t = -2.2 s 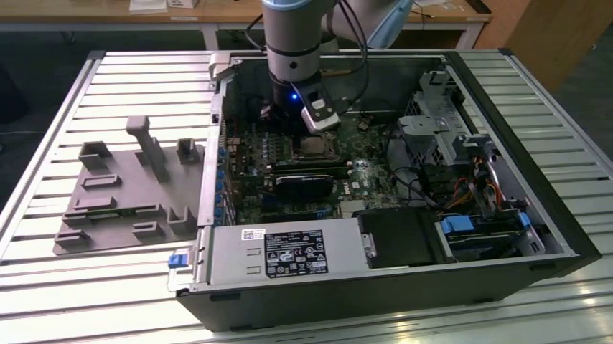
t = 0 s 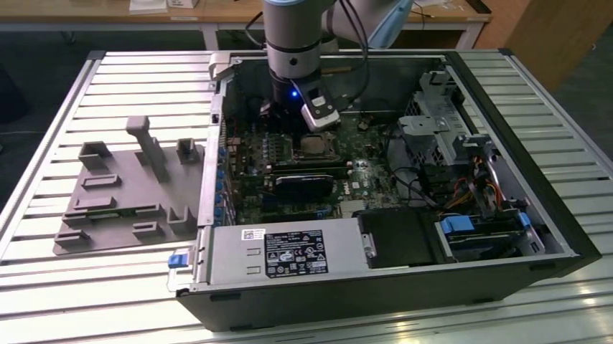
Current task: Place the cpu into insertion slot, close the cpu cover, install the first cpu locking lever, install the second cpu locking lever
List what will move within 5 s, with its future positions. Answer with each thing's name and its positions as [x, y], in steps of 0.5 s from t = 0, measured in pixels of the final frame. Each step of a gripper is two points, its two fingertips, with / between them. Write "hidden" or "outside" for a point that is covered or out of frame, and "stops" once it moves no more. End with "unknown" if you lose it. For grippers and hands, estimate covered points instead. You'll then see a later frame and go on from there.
gripper: [298, 149]/[298, 149] [298, 148]/[298, 148] [300, 147]/[300, 147] [306, 147]/[306, 147] [313, 147]/[313, 147] [314, 146]/[313, 146] [314, 142]/[314, 142] stops

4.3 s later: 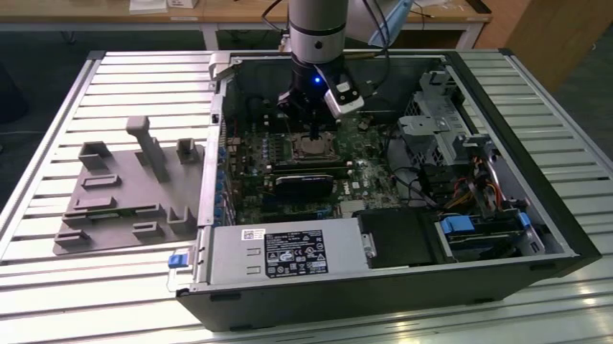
gripper: [314, 140]/[314, 140] [314, 140]/[314, 140] [315, 137]/[314, 137] [315, 133]/[315, 133] [315, 130]/[315, 130] [315, 129]/[314, 129] [310, 129]/[309, 129] [302, 129]/[302, 129] [295, 130]/[294, 130] [287, 130]/[287, 130] [282, 129]/[282, 129]

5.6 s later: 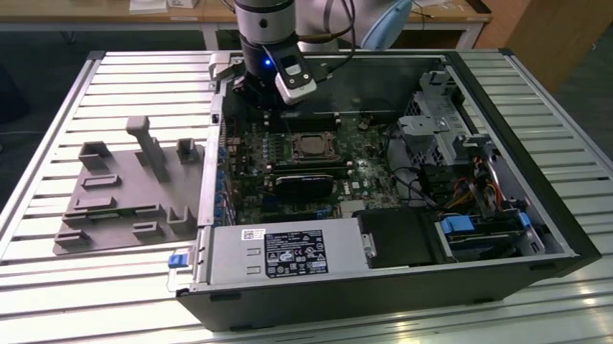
metal cpu locking lever: [287, 124] [287, 124] [287, 124] [287, 124] [287, 124] [287, 124] [287, 124] [290, 123] [292, 122] [298, 124] [307, 127]
gripper: [279, 129]/[279, 129] [279, 127]/[278, 127] [278, 124]/[277, 124] [276, 121]/[276, 121] [276, 119]/[276, 119] [276, 120]/[276, 120] [278, 120]/[277, 120] [283, 120]/[283, 120] [289, 120]/[289, 120] [294, 120]/[293, 120] [296, 120]/[295, 120]

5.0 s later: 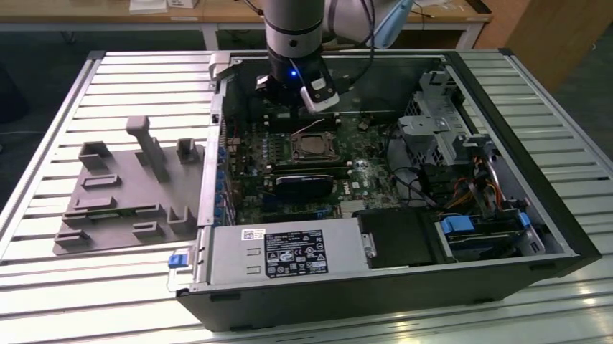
gripper: [296, 120]/[295, 120] [296, 120]/[295, 120] [298, 121]/[298, 121] [302, 122]/[301, 122] [306, 123]/[305, 123] [308, 124]/[308, 124] [310, 125]/[310, 125] stops

